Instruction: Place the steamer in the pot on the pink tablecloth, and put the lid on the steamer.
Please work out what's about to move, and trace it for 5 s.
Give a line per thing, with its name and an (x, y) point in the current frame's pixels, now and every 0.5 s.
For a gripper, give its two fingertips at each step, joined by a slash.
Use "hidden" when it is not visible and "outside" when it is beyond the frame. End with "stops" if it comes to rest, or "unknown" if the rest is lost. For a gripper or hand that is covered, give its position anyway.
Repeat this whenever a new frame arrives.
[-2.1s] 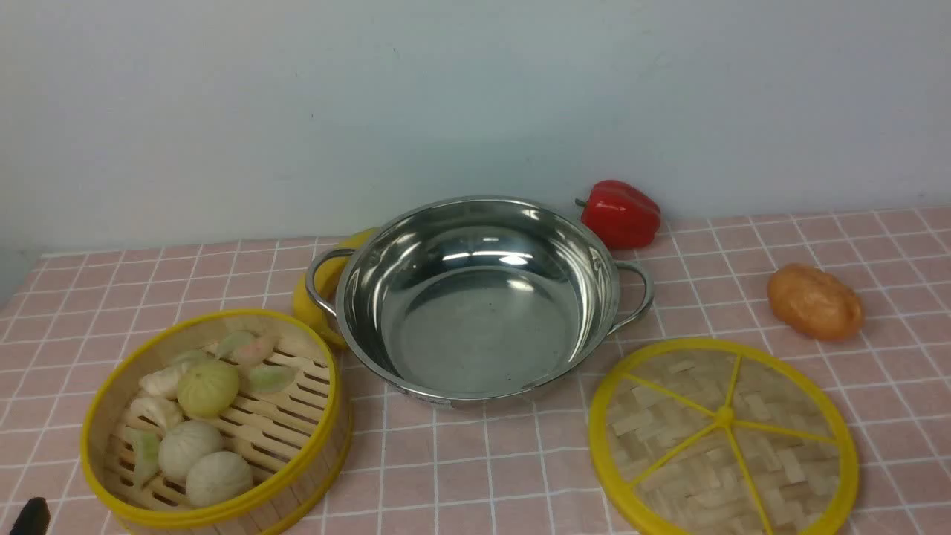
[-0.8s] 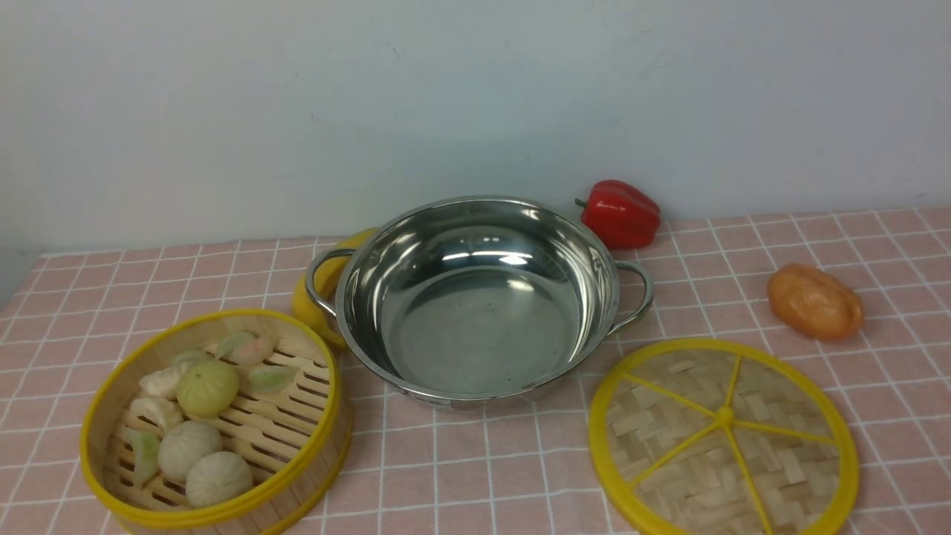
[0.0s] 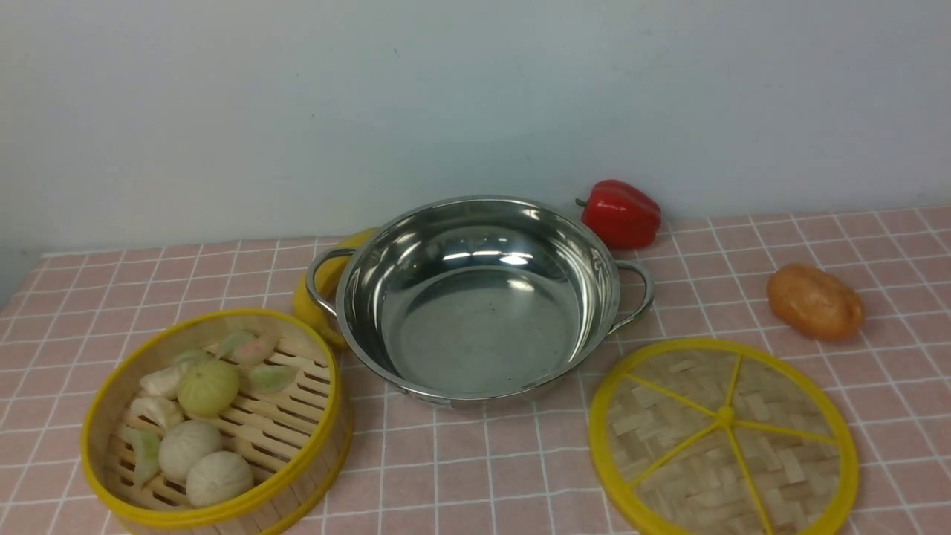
bamboo steamer basket with dumplings: (217, 425) (217, 425) (217, 425) (216, 425) (196, 415) (177, 348) (453, 218) (475, 282) (478, 295) stops
robot's left gripper: outside (15, 395)/(60, 390) (24, 385)/(61, 375) (65, 420)/(98, 413) (91, 444)/(97, 443) outside (334, 189)/(340, 189) (379, 246)/(384, 247) (385, 273)/(395, 274) (325, 105)/(374, 114) outside
robot's right gripper: outside (817, 394)/(835, 393) (775, 439)/(791, 436) (774, 441)/(790, 437) (773, 443)/(788, 439) (769, 450)/(783, 446) (768, 450)/(783, 446) (768, 450)/(783, 447) (768, 450)/(782, 449) (765, 428)/(777, 427) (790, 271)/(778, 271)

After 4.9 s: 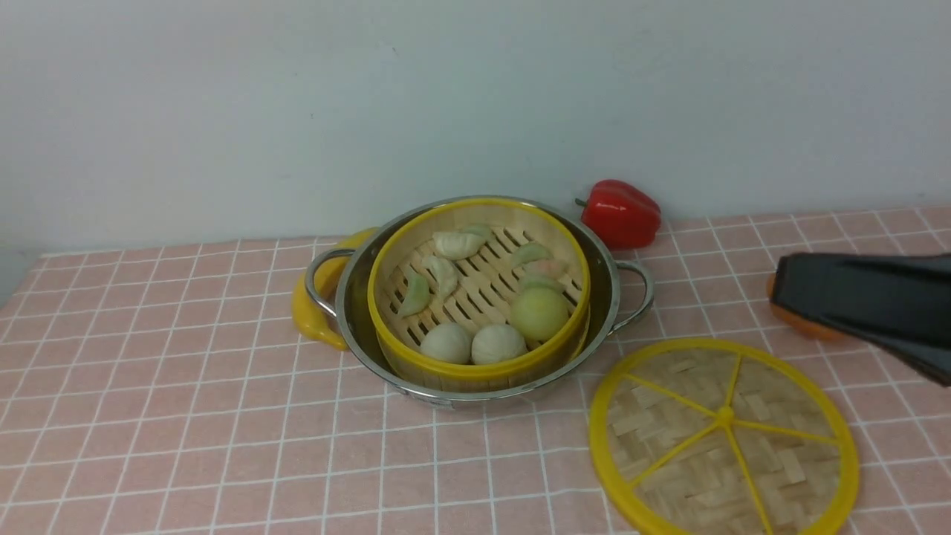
woven steamer lid with yellow rim: (724, 443) (724, 443) (724, 443) (724, 443) (724, 443) (724, 443) (724, 443) (724, 443) (724, 443) (735, 442) (762, 439)
robot's left gripper: outside (41, 138)/(41, 138) (107, 487)/(107, 487) outside (137, 525)/(137, 525) (136, 525)/(137, 525) (136, 525)/(136, 525) (131, 523)/(132, 524) outside stops
robot's right gripper: (790, 276)/(782, 277) (613, 500)/(622, 479) (601, 238)/(626, 232) outside outside outside outside (731, 283)/(759, 275) (729, 427)/(756, 417) (711, 401)/(737, 393) (713, 416)/(734, 410)

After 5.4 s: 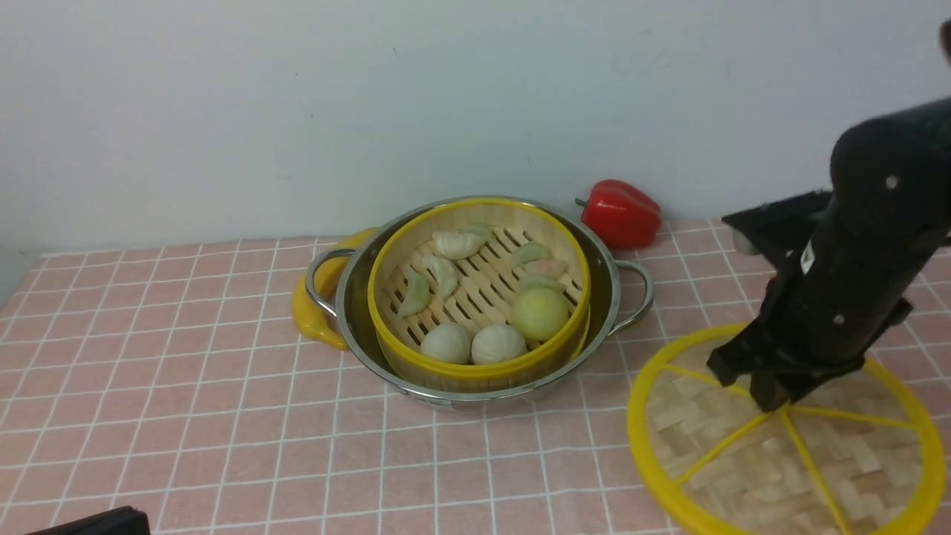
woven steamer lid with yellow rim: (785, 437) (569, 266) (470, 257) (476, 275) (480, 285) stops
robot's left gripper: outside outside outside outside outside (125, 534)/outside (124, 534)/outside (124, 533)/outside (27, 410)/(36, 413) (57, 323)/(69, 327) (98, 325)/(112, 329)
robot's right gripper: (760, 404)/(779, 398) (560, 225)/(577, 218) (462, 218)/(478, 212) (472, 218)/(488, 212) (468, 242)/(483, 236) (463, 246)/(477, 240) (455, 255)/(470, 250) (453, 254)/(468, 248) outside (902, 12)/outside (866, 273)/(866, 273)

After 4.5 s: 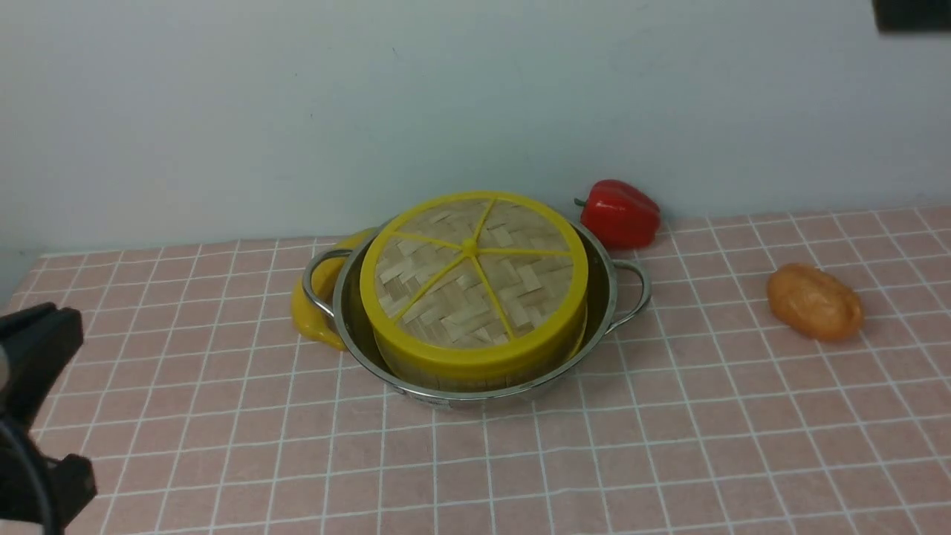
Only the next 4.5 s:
robot's left gripper: (57, 323)/(69, 327) (98, 325)/(112, 329) (96, 324)/(114, 330) (94, 323)/(116, 330) (94, 323)/(121, 331) (99, 324)/(130, 334) outside outside/(41, 527) stops
robot's right gripper: (902, 12)/outside (866, 273)/(866, 273) (866, 263)/(870, 261) outside outside outside outside stops

